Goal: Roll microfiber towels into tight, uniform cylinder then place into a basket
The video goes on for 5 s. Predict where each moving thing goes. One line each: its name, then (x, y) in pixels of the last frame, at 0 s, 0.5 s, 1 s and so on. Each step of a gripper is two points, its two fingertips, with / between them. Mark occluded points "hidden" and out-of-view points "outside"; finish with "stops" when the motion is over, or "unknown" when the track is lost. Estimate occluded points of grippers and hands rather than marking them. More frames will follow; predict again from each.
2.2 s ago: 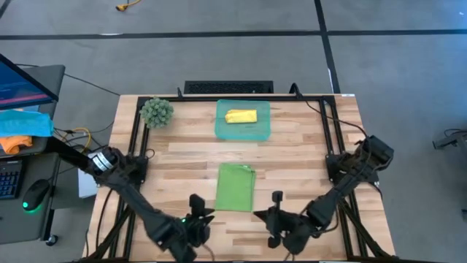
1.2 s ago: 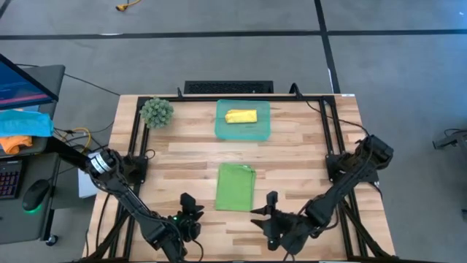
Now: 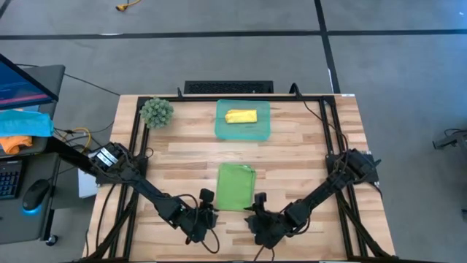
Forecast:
robot's left gripper: (219, 211)/(219, 215) (221, 201)/(219, 210) (220, 200)/(218, 210) (219, 204)/(218, 207) (216, 212)/(216, 213) (215, 204)/(215, 204) (216, 190)/(216, 190) (215, 189)/(216, 190) (215, 191)/(215, 191) (214, 197)/(214, 197) (213, 198)/(213, 199)
robot's right gripper: (244, 219)/(244, 208) (246, 214)/(246, 204) (247, 212)/(247, 203) (247, 209)/(247, 205) (247, 220)/(246, 219) (242, 223)/(242, 222) (240, 217)/(241, 217) (237, 221)/(238, 220) (241, 218)/(242, 218) (243, 220)/(243, 220) (246, 208)/(246, 208)

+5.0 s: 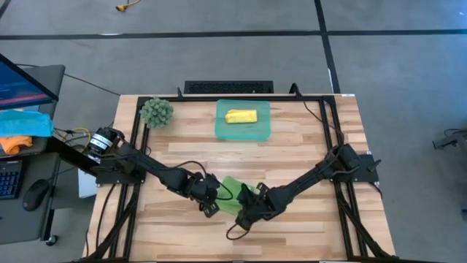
robot's left gripper: (213, 198)/(213, 199) (214, 195)/(214, 196) (214, 196)/(215, 197) (215, 196)/(215, 196) (215, 194)/(215, 195) (211, 193)/(212, 200) (213, 217)/(212, 224) (220, 209)/(219, 216) (223, 199)/(222, 205) stops
robot's right gripper: (246, 208)/(246, 208) (244, 216)/(244, 216) (241, 221)/(241, 221) (244, 219)/(244, 218) (245, 217)/(245, 217) (245, 218)/(246, 218) (245, 217)/(245, 217) (245, 217)/(245, 217) (244, 217)/(245, 216) (244, 219)/(245, 217) (245, 214)/(247, 209)

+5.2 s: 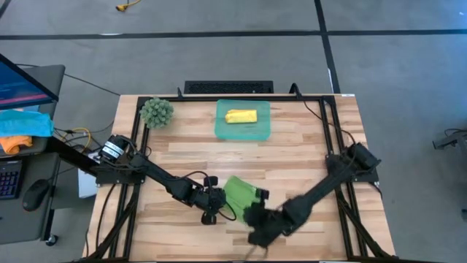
robot's right gripper: (243, 214)/(244, 209) (238, 224)/(238, 218) (242, 221)/(243, 216) (242, 218)/(243, 213) (244, 216)/(245, 211) (244, 216)/(245, 208) (245, 220)/(248, 209) (246, 213)/(249, 201) (244, 212)/(248, 200) (244, 213)/(247, 204) (244, 213)/(245, 212)

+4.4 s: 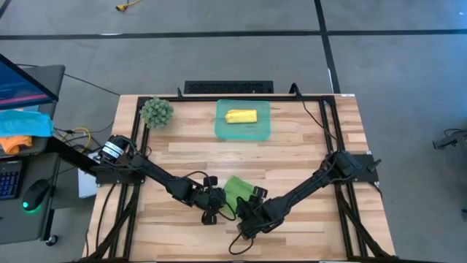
robot's left gripper: (220, 201)/(220, 207) (219, 201)/(219, 208) (215, 202)/(214, 208) (216, 189)/(216, 197) (219, 192)/(216, 204) (224, 191)/(221, 203) (226, 192)/(223, 204) (224, 199)/(222, 204) (220, 210)/(220, 210) (215, 211)/(215, 211) (214, 209)/(214, 209)
robot's right gripper: (244, 214)/(247, 203) (244, 213)/(244, 212) (245, 213)/(246, 212) (246, 213)/(246, 213) (246, 213)/(246, 212) (246, 213)/(246, 213) (245, 213)/(246, 213) (246, 213)/(246, 213) (244, 219)/(244, 219) (239, 231)/(239, 231) (239, 230)/(239, 230)

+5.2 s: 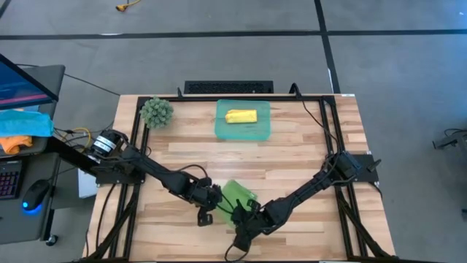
green microfiber towel: (235, 204) (237, 199) (239, 194) (241, 196) (242, 198) (244, 199) (245, 199) stops
robot's left gripper: (214, 206)/(214, 206) (215, 197)/(215, 197) (217, 192)/(217, 192) (219, 188)/(219, 188) (217, 187)/(218, 189) (212, 193)/(213, 198) (220, 211)/(219, 215) (226, 210)/(225, 213) (229, 201)/(229, 204) (231, 196)/(232, 199) (227, 197)/(228, 200)
robot's right gripper: (239, 230)/(239, 230) (239, 227)/(239, 227) (242, 222)/(242, 222) (244, 219)/(244, 218) (247, 221)/(247, 220) (247, 220)/(247, 220) (247, 220)/(247, 219) (248, 220)/(248, 220) stops

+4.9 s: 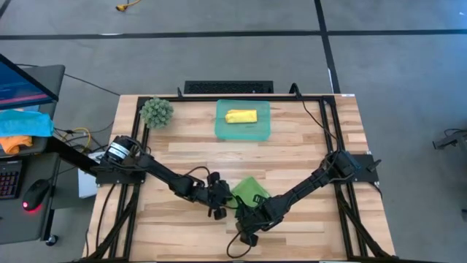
robot's right gripper: (248, 224)/(248, 222) (252, 221)/(254, 214) (255, 216)/(256, 209) (246, 228)/(246, 220) (252, 220)/(252, 212) (253, 222)/(253, 214) (252, 220)/(253, 213) (253, 220)/(253, 213) (253, 220)/(253, 213) (253, 221)/(254, 213) (259, 217)/(259, 211)

